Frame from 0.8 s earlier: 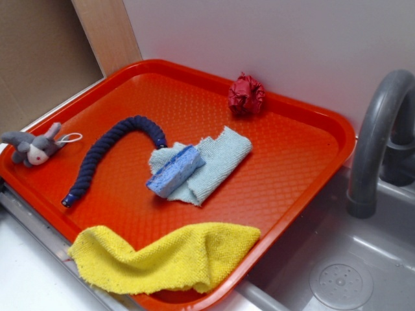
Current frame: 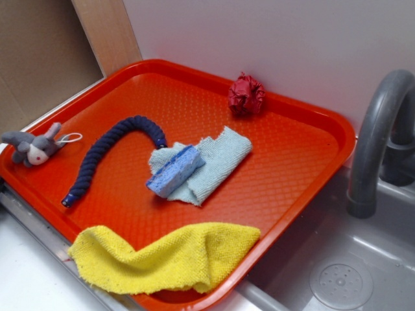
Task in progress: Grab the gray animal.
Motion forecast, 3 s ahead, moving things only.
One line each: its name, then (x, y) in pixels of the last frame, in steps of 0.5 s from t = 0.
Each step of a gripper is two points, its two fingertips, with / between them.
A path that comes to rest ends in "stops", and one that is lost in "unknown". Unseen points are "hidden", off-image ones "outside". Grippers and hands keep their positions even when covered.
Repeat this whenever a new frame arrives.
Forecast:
gray plush animal: (35, 146) (35, 146) (35, 146) (36, 146) (36, 131) (35, 91) (34, 52)
robot's right gripper: outside (3, 88)/(2, 114) (14, 123)/(20, 153) (25, 140)/(37, 172) (31, 144)/(44, 170) (26, 124)/(38, 141) (10, 50)/(21, 59)

